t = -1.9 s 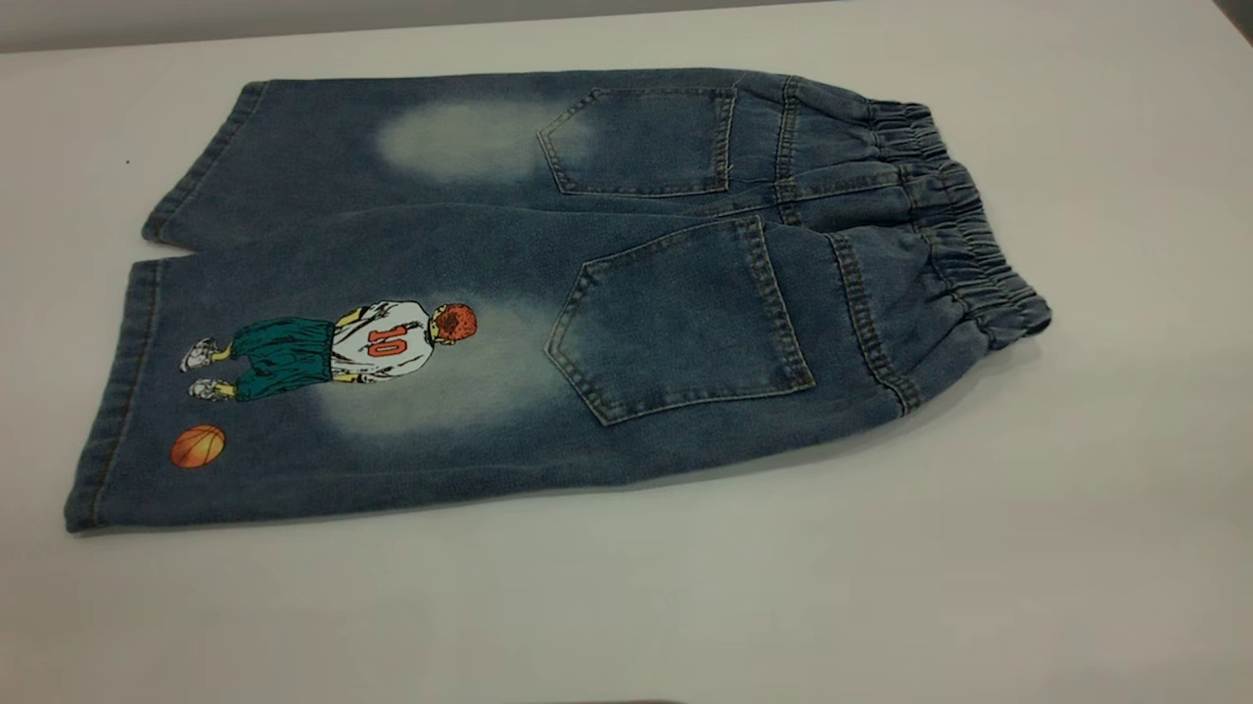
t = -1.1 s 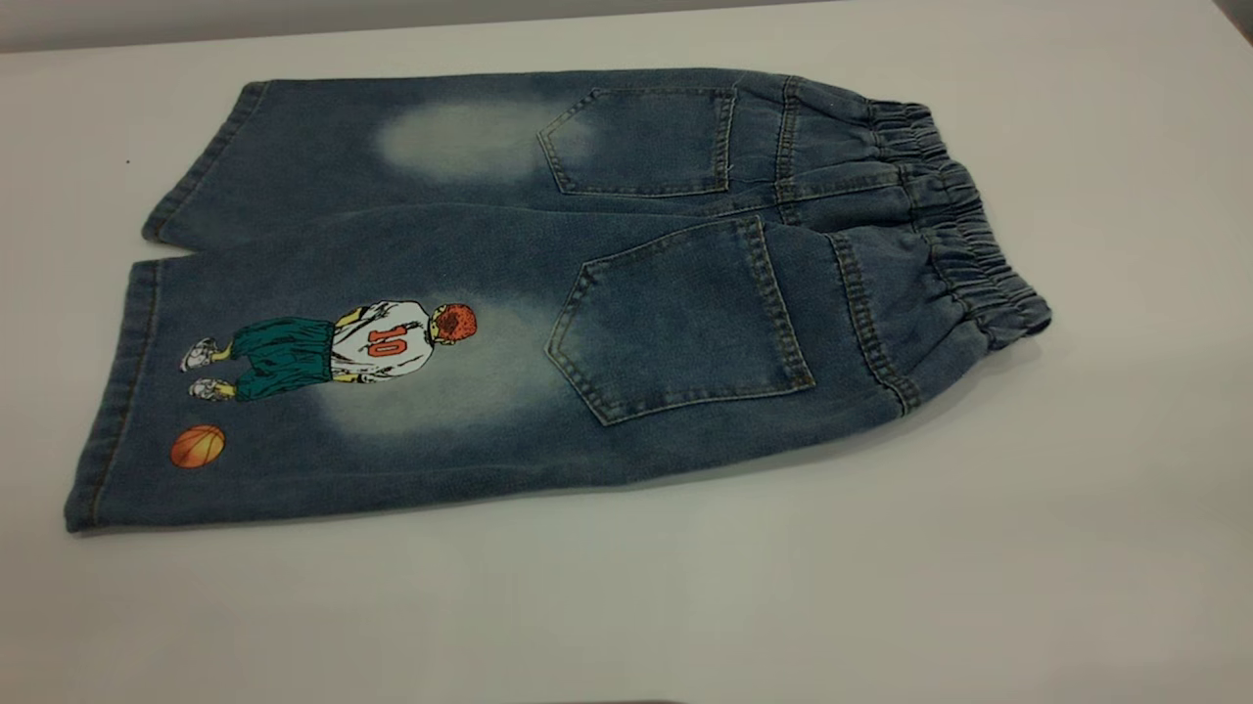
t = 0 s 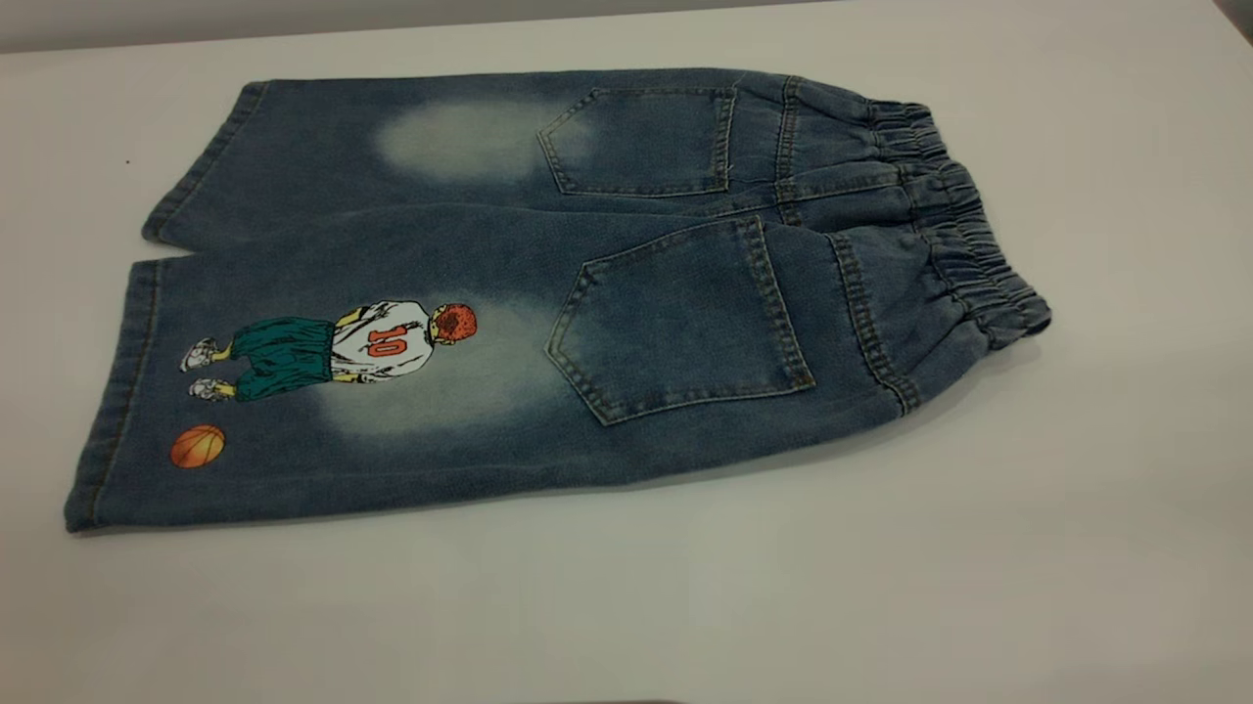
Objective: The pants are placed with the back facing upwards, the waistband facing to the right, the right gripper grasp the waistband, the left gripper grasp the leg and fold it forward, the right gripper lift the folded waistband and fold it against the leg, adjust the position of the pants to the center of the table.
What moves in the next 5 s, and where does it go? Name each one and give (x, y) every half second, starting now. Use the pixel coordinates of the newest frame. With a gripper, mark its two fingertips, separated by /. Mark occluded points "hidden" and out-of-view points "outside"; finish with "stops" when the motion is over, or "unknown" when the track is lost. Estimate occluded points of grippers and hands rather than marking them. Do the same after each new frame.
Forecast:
robot's left gripper: outside outside outside outside outside outside outside outside outside/(34, 383) outside/(87, 522) (23, 500)/(115, 481)
robot's right gripper: outside outside outside outside (1099, 251)/(1198, 294) (999, 280)/(1079, 323) (960, 314)/(1034, 355) (981, 324)/(988, 328) stops

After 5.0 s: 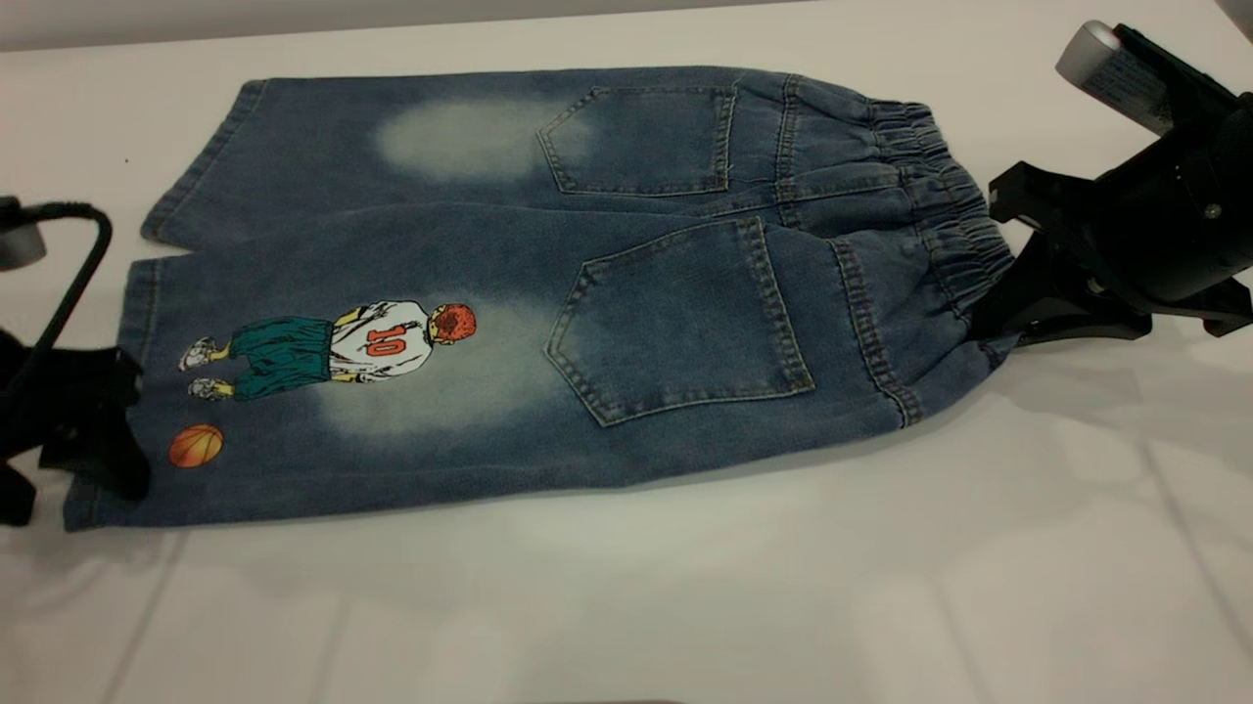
blue denim pants: (536, 289) (536, 289) (539, 287) (544, 272) (542, 239) (541, 209) (594, 176) (647, 153) (648, 148) (655, 157) (662, 163)
robot's left gripper: (20, 504)/(113, 485) (37, 510)/(123, 493) (83, 501)/(93, 499) (3, 293)/(12, 290) outside (88, 69)/(96, 66) (237, 9)/(244, 8) (279, 25)/(286, 24) (293, 18)/(299, 18) outside (293, 96)/(354, 95)
robot's right gripper: (979, 326)/(984, 329) (978, 326)/(983, 328) (973, 322)/(978, 325) (1003, 209)/(1008, 212) (1044, 163)/(1050, 165) (1015, 147)/(1020, 150) (1013, 115)/(1017, 118) (1085, 110)/(1089, 114) (1062, 69)/(1067, 76) (1038, 23)/(1096, 89) outside/(1010, 13)

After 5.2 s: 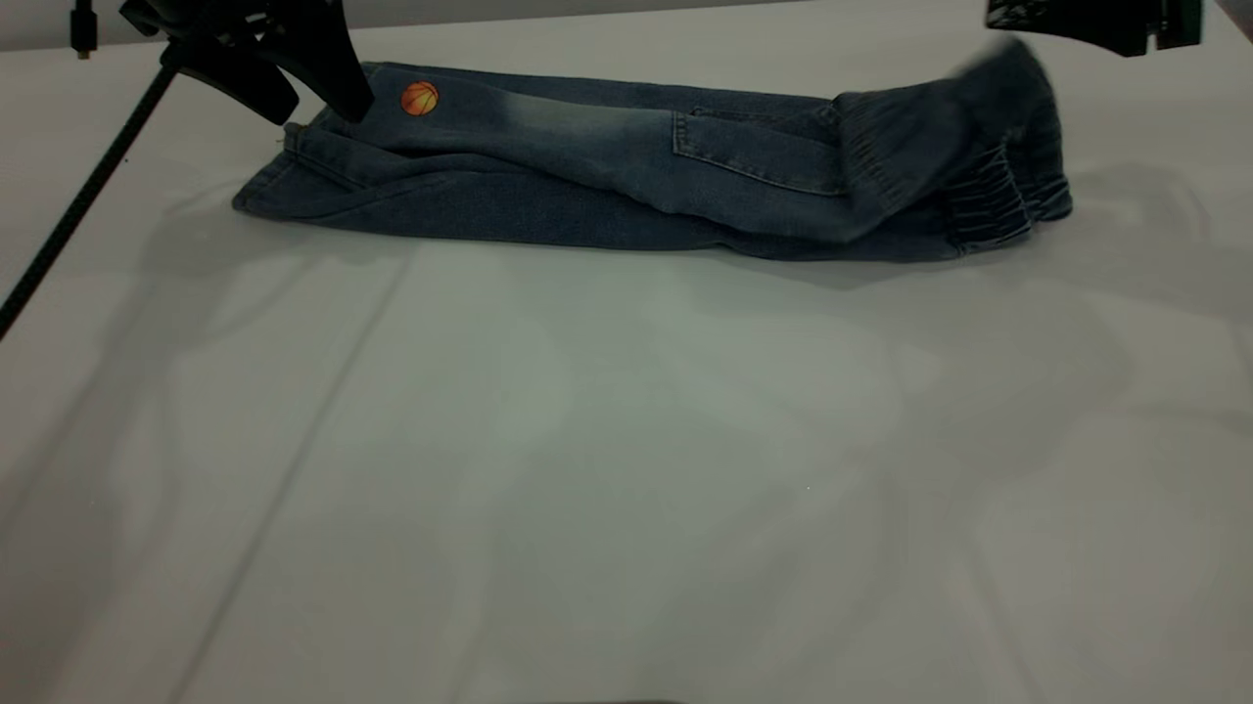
blue denim pants: (664, 162) (659, 166) (658, 166) (669, 159) (690, 145) (677, 154) (677, 154) (677, 154) (663, 152) (628, 145) (598, 144)
robot's left gripper: (295, 109)/(354, 109) (420, 100)/(478, 108) (490, 139)/(547, 151) (492, 138)/(550, 150) (496, 132)/(554, 142) (502, 121)/(561, 133) (535, 124)/(594, 138) (543, 123)/(602, 137) (548, 116)/(608, 127) (557, 125)/(618, 136) (607, 166)/(667, 181)
robot's right gripper: outside (885, 54)/(919, 126) (875, 140)/(931, 188) (826, 172)/(886, 209) outside/(862, 12) (1007, 98)/(1070, 150) (1038, 198)/(1106, 240) (994, 145)/(1049, 186) (966, 184)/(1021, 220) (932, 181)/(973, 205) (932, 198)/(935, 200)

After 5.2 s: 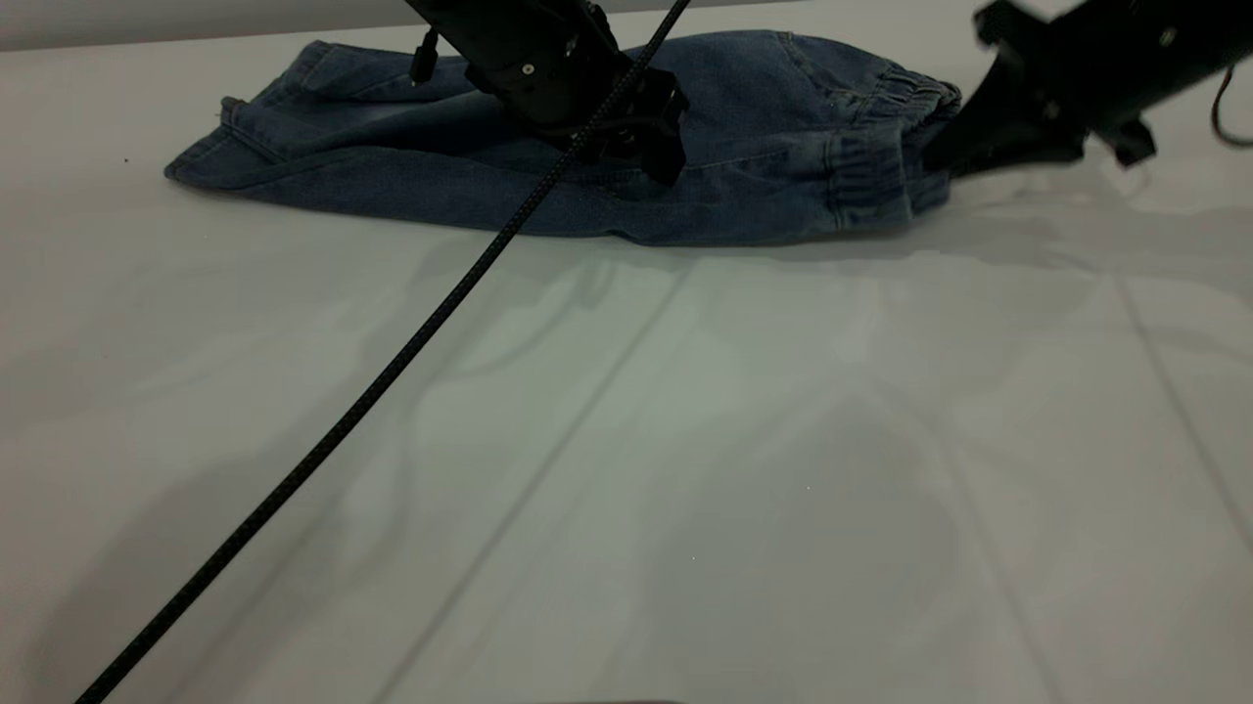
blue denim pants: (587, 145) (587, 147) (587, 147) (587, 147) (587, 147) (587, 147) (579, 144) (569, 140) (588, 131) (613, 121) (626, 137)
robot's left gripper: (607, 152)/(667, 168) (645, 180)/(706, 199) (650, 177)/(711, 196) (651, 175)/(711, 194) (651, 175)/(712, 194) (651, 174)/(712, 193) (651, 175)/(712, 194) (652, 182)/(712, 200) (581, 73)/(642, 85) (577, 163)/(636, 172) (588, 143)/(646, 154)
robot's right gripper: (930, 167)/(932, 168) (941, 25)/(944, 27) (952, 92)/(1009, 146) (893, 147)/(946, 204) (873, 164)/(920, 222) (872, 191)/(919, 248) (848, 160)/(893, 215) (859, 183)/(865, 190) (939, 83)/(946, 91) outside outside

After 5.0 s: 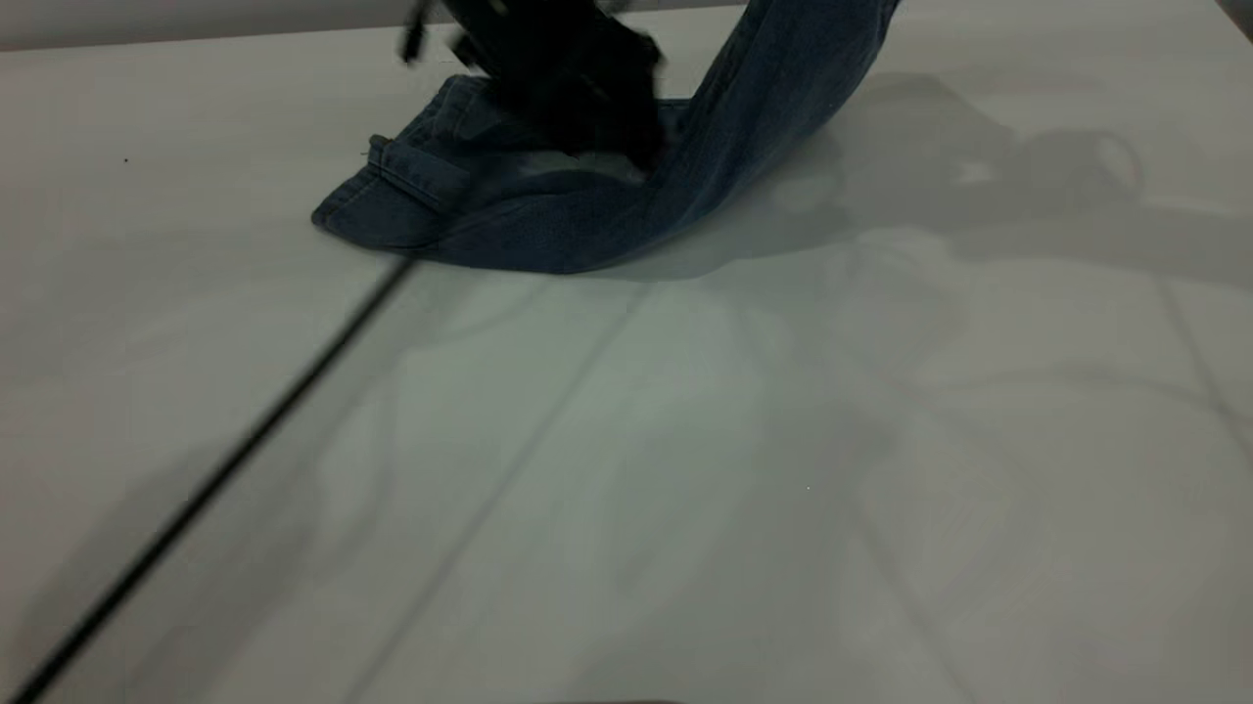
blue denim pants: (626, 137) (617, 148) (581, 150) (583, 160) (578, 177) (567, 190) (560, 190) (558, 188) (554, 186) stops
robot's left gripper: (588, 143)/(646, 154) (419, 116)/(478, 130) (432, 174)/(489, 189) (445, 173)/(501, 190) outside outside outside outside (597, 82)/(654, 105) (398, 5)/(448, 59) (470, 11)/(526, 50)
robot's right gripper: outside outside outside outside outside (504, 43)/(548, 68) (578, 43)/(638, 85) (805, 84)/(859, 118) (864, 45)/(921, 73) (871, 33)/(929, 59) (871, 33)/(929, 59)

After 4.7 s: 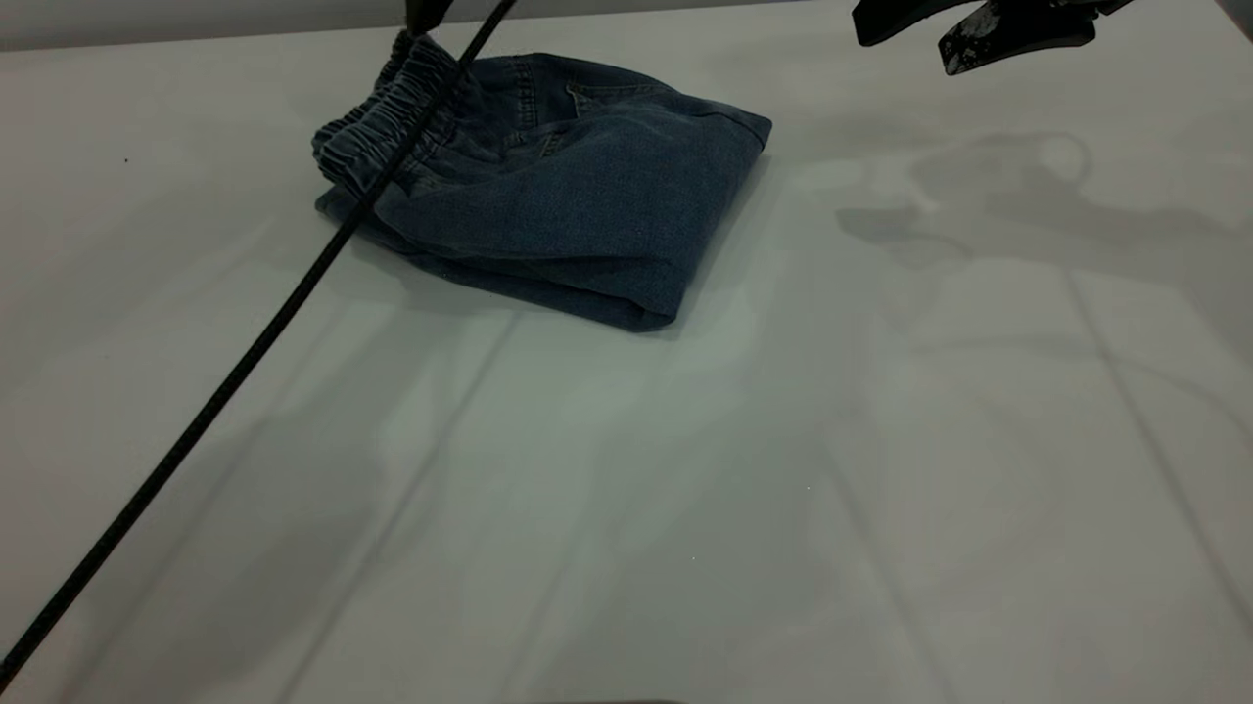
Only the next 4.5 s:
blue denim pants: (548, 182) (548, 182) (544, 184) (604, 196) (630, 201) stops
robot's left gripper: outside/(425, 14) (533, 31)/(565, 75) (537, 170)/(550, 216) (574, 192)/(623, 228) (604, 166)/(663, 198) outside outside outside outside outside
robot's right gripper: (871, 33)/(929, 59) (871, 33)/(929, 59) (871, 33)/(929, 60) (891, 28)/(949, 55) outside/(1004, 8) outside outside outside outside outside

